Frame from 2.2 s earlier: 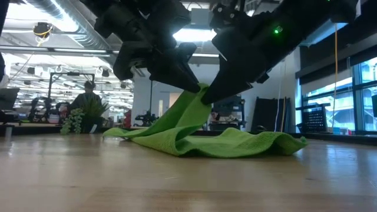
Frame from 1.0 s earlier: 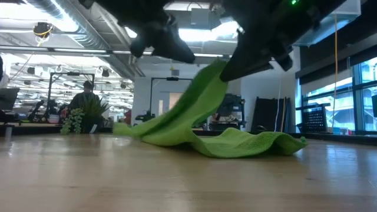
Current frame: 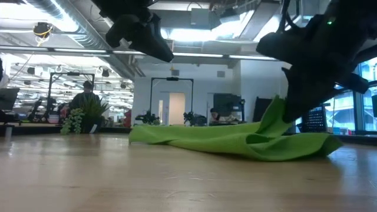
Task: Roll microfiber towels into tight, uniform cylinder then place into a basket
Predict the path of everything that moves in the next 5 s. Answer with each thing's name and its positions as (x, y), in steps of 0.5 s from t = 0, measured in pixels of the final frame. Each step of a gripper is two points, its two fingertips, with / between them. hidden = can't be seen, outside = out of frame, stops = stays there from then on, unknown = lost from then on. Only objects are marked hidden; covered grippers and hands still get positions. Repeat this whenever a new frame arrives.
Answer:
green microfiber towel: (243, 138) (243, 140) (243, 141) (243, 141) (242, 142) (233, 141) (201, 138) (191, 138) (190, 138) (191, 138) (187, 136)
robot's left gripper: (172, 58)/(170, 60) (166, 64)/(164, 66) (158, 70)/(156, 73) (166, 101)/(164, 103) (164, 130)/(161, 133) (142, 140)/(137, 143) (127, 145)/(121, 147) (128, 114)/(123, 116) (116, 128)/(107, 131) (119, 140)/(111, 145) (119, 145)/(119, 145)
robot's right gripper: (286, 121)/(286, 121) (289, 129)/(295, 130) (274, 106)/(287, 109) (209, 94)/(221, 104) (224, 133)/(236, 137) (230, 147)/(240, 147) (211, 141)/(218, 139) (189, 121)/(196, 120) (179, 87)/(185, 87) (177, 81)/(185, 81) (177, 79)/(185, 79)

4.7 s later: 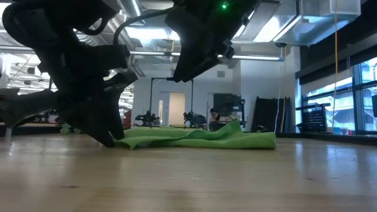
green microfiber towel: (191, 138) (184, 134) (183, 127) (192, 126) (199, 124) (200, 127) (200, 130) (193, 134) (154, 131) (150, 127) (145, 123)
robot's left gripper: (121, 144)/(114, 149) (127, 131)/(127, 131) (154, 100)/(154, 100) (171, 89)/(171, 89) (174, 86)/(174, 86) (174, 85)/(174, 85) (158, 102)/(158, 102) (115, 120)/(115, 120) (63, 121)/(63, 121) (45, 105)/(45, 105) (123, 79)/(123, 79)
robot's right gripper: (176, 80)/(184, 80) (179, 64)/(187, 66) (184, 47)/(191, 50) (189, 54)/(197, 56) (208, 72)/(214, 73) (215, 125)/(221, 125) (225, 146)/(228, 146) (235, 150)/(234, 150) (230, 149)/(230, 147) (215, 135)/(216, 134) (206, 121)/(207, 122)

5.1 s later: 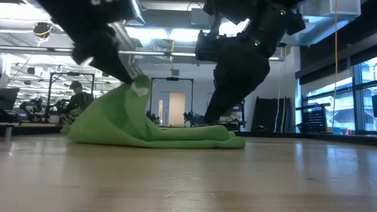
green microfiber towel: (144, 122) (152, 125) (158, 127) (158, 129) (158, 130) (157, 130) (157, 131) (157, 131) (163, 125) (178, 86) (171, 68)
robot's left gripper: (130, 82)/(130, 82) (133, 94)/(133, 94) (132, 99)/(132, 99) (132, 100)/(132, 100) (132, 101)/(132, 101) (131, 102)/(131, 102) (131, 102)/(131, 102) (131, 102)/(131, 102) (136, 91)/(136, 91) (138, 27)/(138, 27) (135, 9)/(135, 9)
robot's right gripper: (206, 122)/(207, 122) (208, 122)/(208, 121) (202, 117)/(204, 114) (190, 133)/(193, 128) (197, 126)/(201, 121) (196, 122)/(197, 117) (204, 132)/(205, 125) (208, 132)/(209, 127) (209, 112)/(209, 112) (221, 45)/(221, 45) (229, 10)/(229, 10)

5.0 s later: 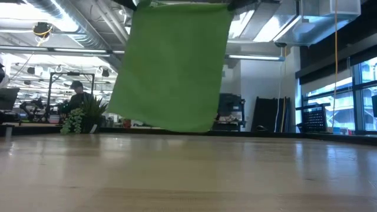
green microfiber towel: (171, 68) (188, 75) (189, 85) (182, 97) (169, 115) (161, 120) (165, 123) (168, 127) (169, 127) (166, 136) (166, 136)
robot's left gripper: (135, 9)/(135, 9) (149, 18)/(149, 18) (143, 34)/(143, 34) (121, 46)/(121, 46) (68, 81)/(68, 81) (95, 80)/(95, 80) (111, 90)/(111, 90) (126, 102)/(126, 102) (128, 104)/(128, 104) (128, 103)/(129, 104) (130, 114)/(131, 115)
robot's right gripper: (229, 10)/(229, 10) (231, 15)/(231, 15) (238, 31)/(238, 31) (244, 36)/(244, 36) (241, 100)/(241, 100) (230, 111)/(231, 110) (229, 110)/(229, 110) (230, 112)/(230, 112) (229, 112)/(231, 111) (223, 113)/(231, 109) (209, 116)/(218, 113)

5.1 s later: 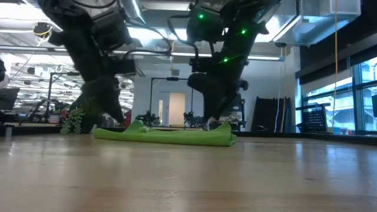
green microfiber towel: (166, 136) (166, 136) (176, 137) (168, 139) (163, 139) (161, 139) (153, 140) (143, 141) (140, 141) stops
robot's left gripper: (124, 120)/(124, 121) (105, 134)/(105, 136) (109, 130)/(110, 132) (128, 117)/(129, 119) (117, 125)/(115, 126) (103, 135)/(102, 137) (111, 132)/(111, 134) (128, 116)/(128, 118) (124, 97)/(122, 98) (109, 89)/(105, 90) (103, 87)/(98, 87)
robot's right gripper: (206, 118)/(214, 116) (206, 143)/(215, 140) (193, 144)/(205, 145) (175, 138)/(188, 143) (175, 105)/(186, 109) (198, 138)/(208, 136) (187, 148)/(200, 148) (171, 127)/(184, 128) (182, 115)/(183, 109) (196, 153)/(190, 143) (193, 155)/(193, 150)

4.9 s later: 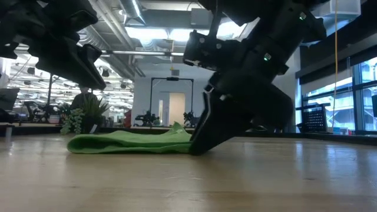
green microfiber towel: (139, 141) (138, 140) (140, 133) (142, 126) (143, 119) (146, 122) (148, 125) (147, 128) (146, 130) (145, 132) (136, 133)
robot's left gripper: (103, 87)/(98, 87) (102, 86)/(97, 86) (93, 82)/(87, 81) (92, 81)/(85, 81) (100, 83)/(95, 83) (123, 108)/(122, 112) (118, 130)/(117, 134) (114, 131)/(113, 135) (117, 108)/(117, 110) (123, 127)/(122, 129) (105, 144)/(102, 147)
robot's right gripper: (194, 156)/(193, 149) (181, 142)/(182, 141) (155, 99)/(156, 99) (162, 103)/(162, 103) (160, 103)/(161, 103) (160, 102)/(160, 103) (159, 102)/(161, 103) (159, 99)/(166, 101) (158, 87)/(165, 89) (162, 116)/(168, 118) (176, 134)/(182, 135)

